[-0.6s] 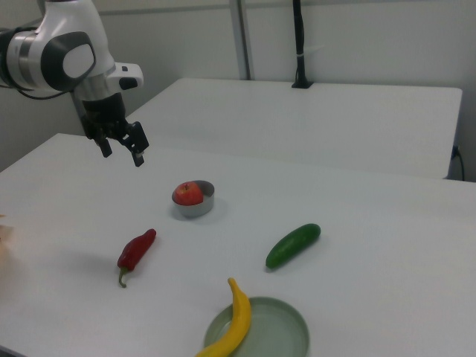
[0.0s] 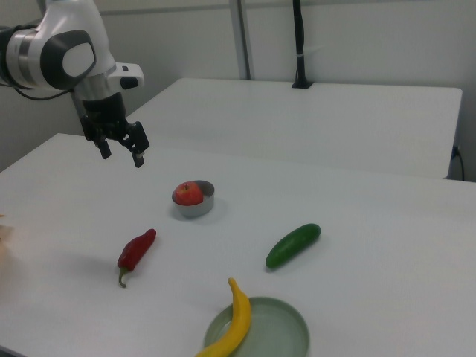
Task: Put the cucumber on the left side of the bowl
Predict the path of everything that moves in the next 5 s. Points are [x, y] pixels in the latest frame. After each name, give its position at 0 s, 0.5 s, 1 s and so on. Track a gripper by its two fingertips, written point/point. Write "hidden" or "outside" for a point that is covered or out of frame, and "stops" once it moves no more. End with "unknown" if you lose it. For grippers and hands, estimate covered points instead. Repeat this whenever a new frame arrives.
green cucumber: [293, 245] [293, 245] [293, 245] [293, 245] [293, 245] [293, 245] [293, 245] [293, 244] [291, 241] [289, 229] [285, 208]
gripper: [140, 165]/[110, 158] [181, 171]/[153, 160] [239, 197]/[213, 183] [275, 217]/[250, 199] [297, 227]/[271, 209] [304, 249]/[280, 230] [306, 249]/[284, 230] [298, 249]/[277, 231] [295, 249]/[285, 240] [299, 239]/[288, 230] [293, 217]/[281, 209]

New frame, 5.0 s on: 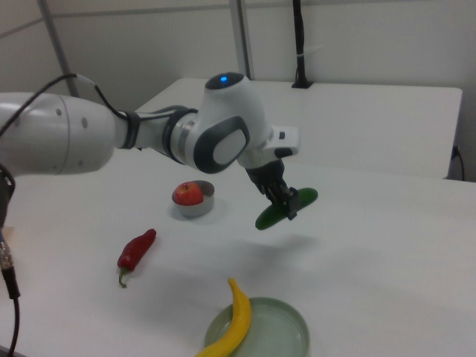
green cucumber: [286, 208] [238, 189] [189, 170] [156, 167] [152, 187] [157, 203] [156, 207] stops
gripper: [293, 218]/[281, 210] [244, 180]/[232, 174] [187, 162]/[174, 157] [162, 176]/[150, 173] [158, 188]/[145, 185] [165, 196]/[146, 192] [164, 185]/[139, 181] [156, 166]/[130, 161] [157, 157]/[131, 151] [149, 162]/[123, 152] [144, 167]/[118, 156]

